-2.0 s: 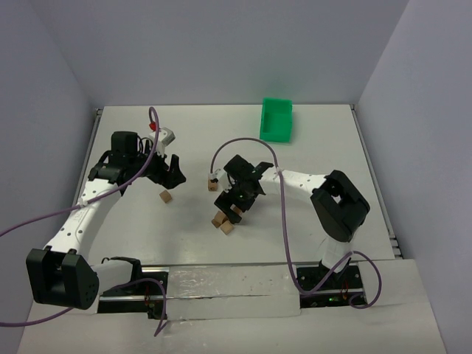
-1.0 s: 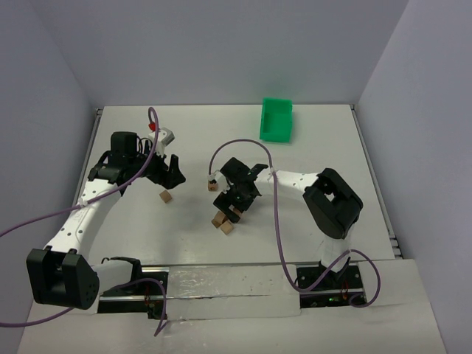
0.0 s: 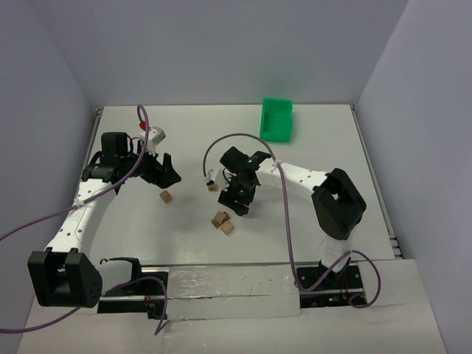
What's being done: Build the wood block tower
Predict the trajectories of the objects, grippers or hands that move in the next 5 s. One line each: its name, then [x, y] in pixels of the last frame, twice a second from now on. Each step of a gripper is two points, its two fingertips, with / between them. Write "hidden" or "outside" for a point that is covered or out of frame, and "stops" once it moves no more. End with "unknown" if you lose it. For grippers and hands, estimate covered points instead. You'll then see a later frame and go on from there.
plain wooden cube: [240, 204] [240, 161] [225, 161] [217, 166] [212, 172] stops
left gripper: [181, 179]/[170, 156] [173, 170]/[155, 146] [169, 163]/[147, 140] [160, 157]/[134, 135] [155, 153]/[126, 132] stops
right gripper: [242, 215]/[246, 204] [241, 171]/[243, 160] [226, 172]/[229, 160] [217, 177]/[220, 164] [213, 182]/[216, 170] stops

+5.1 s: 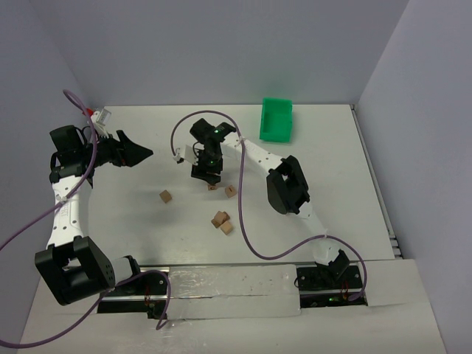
left gripper: [153, 153]/[122, 131] [153, 153]/[122, 131] [153, 153]/[122, 131] [152, 152]/[122, 130] [162, 153]/[137, 131] [190, 163]/[181, 138] [217, 176]/[210, 156] [223, 179]/[200, 178] [223, 180]/[203, 179] [220, 182]/[203, 181] [219, 182]/[205, 181]
right gripper: [212, 184]/[215, 171] [212, 184]/[215, 171] [212, 186]/[215, 170] [210, 183]/[214, 166] [221, 164]/[230, 150] [250, 141]/[265, 133] [265, 153]/[281, 148] [266, 153]/[283, 149] stops

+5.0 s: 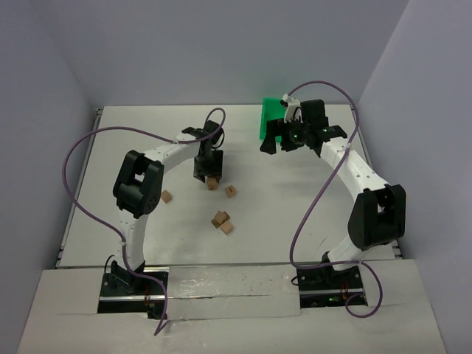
left gripper: [219, 182]/[205, 181] [220, 184]/[206, 184] [218, 183]/[206, 183] [218, 183]/[206, 182] [219, 183]/[208, 182] [220, 184]/[209, 183] [219, 184]/[208, 183] [222, 184]/[206, 184] [226, 183]/[203, 183] [227, 181]/[202, 180] [227, 174]/[202, 173]

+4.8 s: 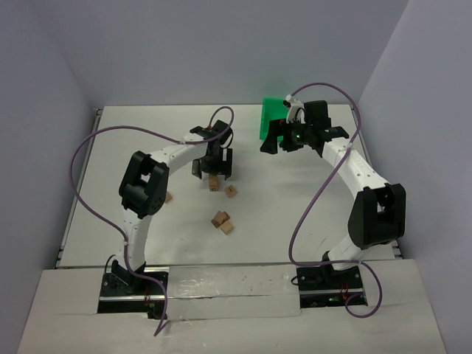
small wooden cube: [220, 218] [220, 218] [220, 218] [220, 218] hidden [220, 218] [221, 217] [237, 195] [240, 199] [237, 197] [235, 200]
left gripper: [226, 179]/[201, 178] [229, 162]/[202, 161] [201, 132]/[190, 105] [171, 143]/[150, 117] [152, 145]/[127, 120] [151, 144]/[122, 119] [150, 142]/[121, 118] [149, 142]/[120, 118] stops
right gripper: [268, 153]/[288, 151] [268, 154]/[288, 151] [265, 176]/[284, 167] [244, 213]/[258, 202] [225, 224]/[235, 213] [219, 223]/[228, 215] [219, 220]/[227, 215] [235, 198]/[243, 193] [236, 200]/[245, 197] [233, 198]/[242, 195] [231, 202]/[240, 198]

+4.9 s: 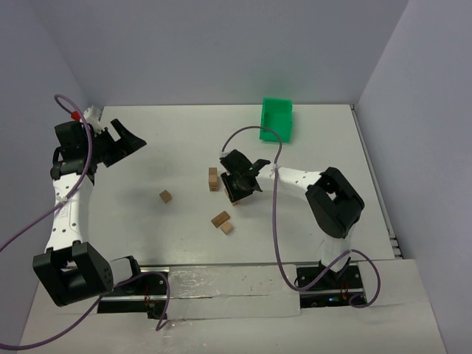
left gripper: [146, 143]/[117, 119] [146, 143]/[117, 119] [146, 143]/[117, 119] [146, 143]/[117, 119] [151, 147]/[120, 122] [155, 149]/[124, 126] stops
right gripper: [232, 202]/[240, 198] [230, 201]/[239, 197] [229, 202]/[240, 196] [226, 204]/[241, 196] [241, 209]/[251, 198] [248, 197]/[248, 186] [243, 198]/[240, 184] [239, 201]/[236, 186] [238, 203]/[234, 187] [237, 206]/[234, 189] [237, 206]/[233, 191]

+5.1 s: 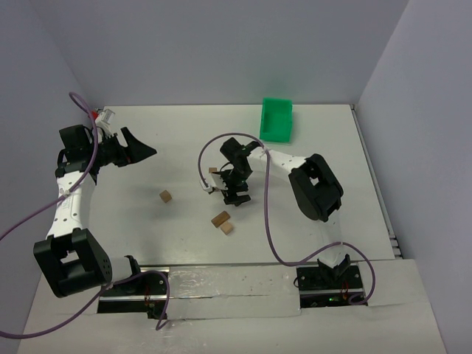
left gripper: [156, 151]/[126, 127] [156, 151]/[125, 127] [154, 151]/[125, 127] [152, 148]/[122, 124] [149, 146]/[118, 122] [145, 144]/[113, 121] [142, 143]/[108, 120] stops
right gripper: [237, 206]/[233, 191] [235, 202]/[233, 192] [229, 176]/[231, 164] [222, 172]/[225, 159] [218, 174]/[221, 161] [215, 175]/[218, 163] [213, 176]/[216, 165] stops

